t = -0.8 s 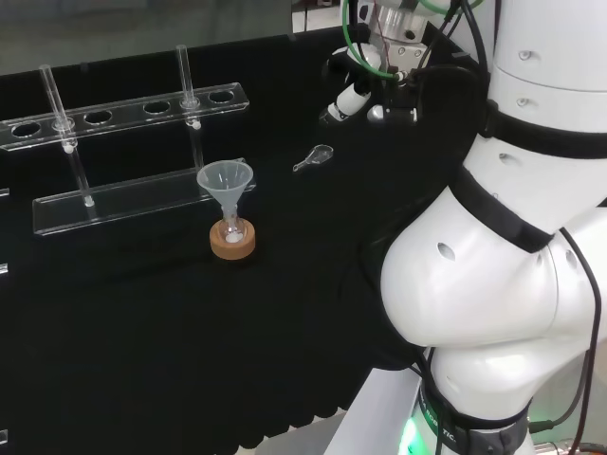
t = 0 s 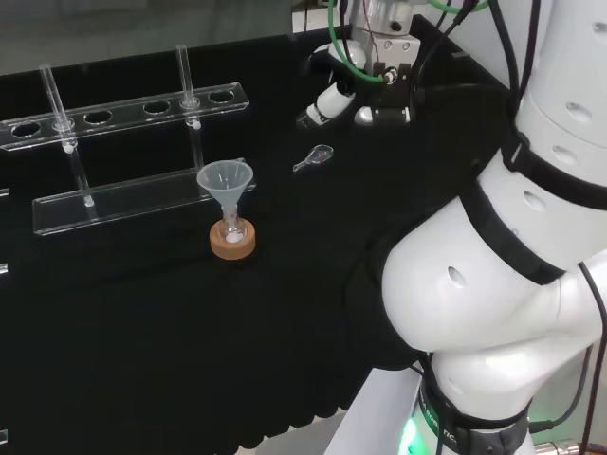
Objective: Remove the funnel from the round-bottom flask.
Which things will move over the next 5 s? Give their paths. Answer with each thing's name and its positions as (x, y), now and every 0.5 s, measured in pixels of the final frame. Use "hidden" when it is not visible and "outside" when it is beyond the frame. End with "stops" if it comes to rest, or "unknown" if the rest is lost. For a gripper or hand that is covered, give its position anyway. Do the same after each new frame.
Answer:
robot's hand: (308, 101) (277, 119) (258, 120) (233, 132) (207, 145) (228, 139) (203, 159) (200, 165) (202, 172) (204, 174) (209, 183)

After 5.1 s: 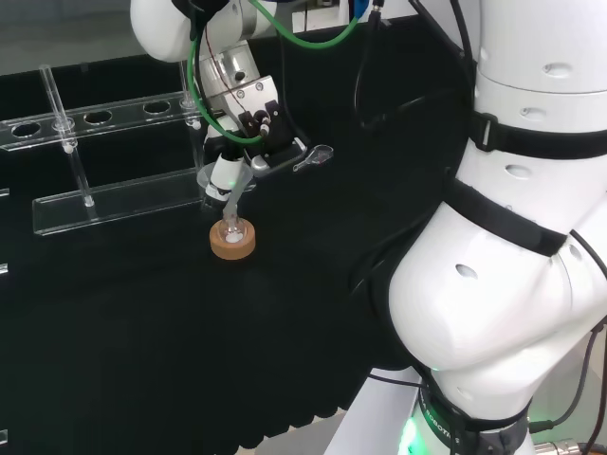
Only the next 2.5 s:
translucent plastic funnel: (226, 188) (226, 188) (231, 186) (234, 177) (232, 166) (229, 150)
robot's hand: (208, 183) (211, 185) (217, 188) (225, 183) (224, 177) (220, 160)

